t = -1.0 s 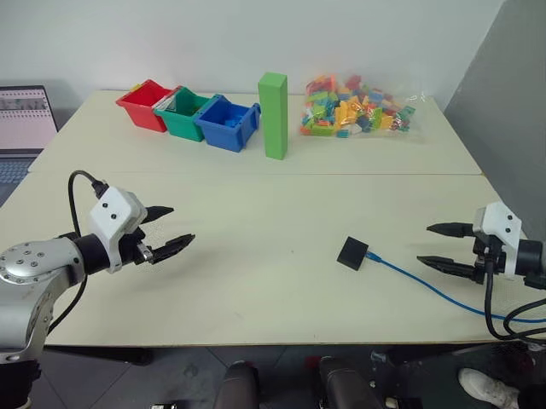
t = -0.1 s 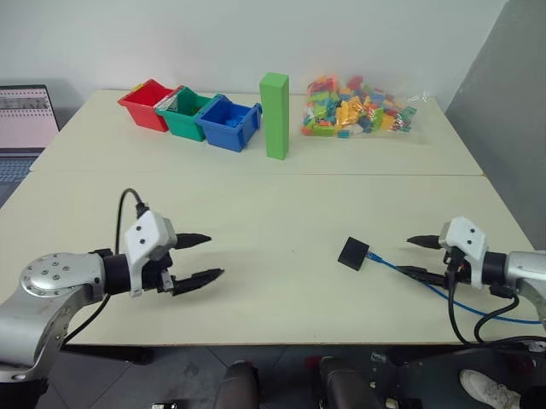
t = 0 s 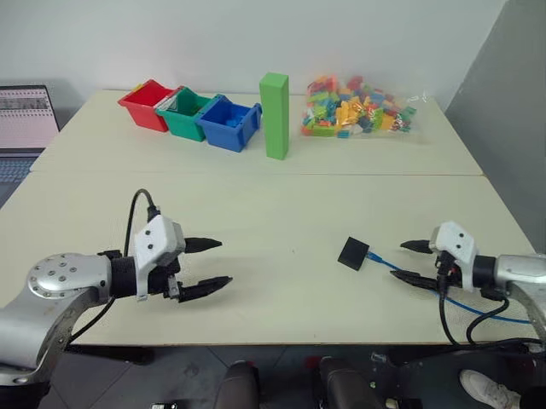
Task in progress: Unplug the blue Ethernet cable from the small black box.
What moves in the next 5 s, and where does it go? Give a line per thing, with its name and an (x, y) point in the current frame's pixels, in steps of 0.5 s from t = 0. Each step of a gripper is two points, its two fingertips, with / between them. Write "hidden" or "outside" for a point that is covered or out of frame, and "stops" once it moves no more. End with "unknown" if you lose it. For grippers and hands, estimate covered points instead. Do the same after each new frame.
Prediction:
small black box: (352, 253) (348, 252) (343, 252) (295, 235) (280, 237) (273, 241) (268, 246) (263, 252) stops
blue Ethernet cable: (467, 308) (461, 301) (454, 294) (422, 259) (406, 253) (401, 252) (398, 253) (395, 253) stops
left gripper: (223, 244)/(233, 278) (234, 247)/(243, 281) (246, 251)/(254, 284) (269, 236)/(277, 253) (272, 234)/(280, 247) (272, 240)/(277, 248) (269, 246)/(274, 253) (264, 252)/(269, 260) stops
right gripper: (399, 245)/(390, 272) (380, 245)/(374, 262) (360, 245)/(357, 252) (308, 221)/(308, 228) (292, 220)/(294, 229) (289, 221)/(290, 234) (290, 222)/(289, 242) (288, 226)/(286, 250) (285, 230)/(283, 250) (283, 234)/(281, 250) (283, 241)/(280, 252)

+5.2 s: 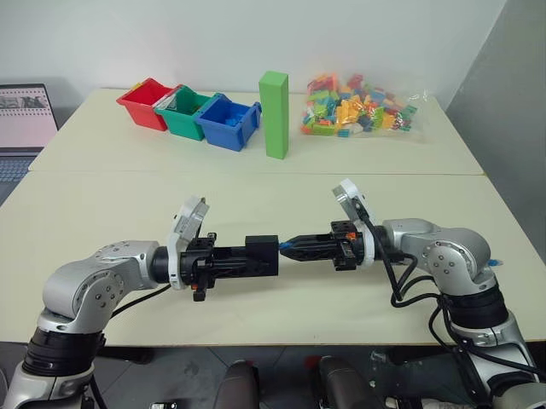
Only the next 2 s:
small black box: (262, 256) (258, 266) (247, 256) (245, 243) (219, 202)
blue Ethernet cable: (390, 254) (397, 256) (416, 234) (427, 216) (432, 217)
left gripper: (264, 256)/(268, 263) (260, 265)/(264, 275) (250, 257)/(254, 264) (248, 243)/(252, 250) (218, 201)/(226, 208)
right gripper: (282, 244)/(280, 252) (295, 256)/(292, 264) (310, 217)/(307, 223) (318, 186)/(313, 192) (303, 187)/(295, 210)

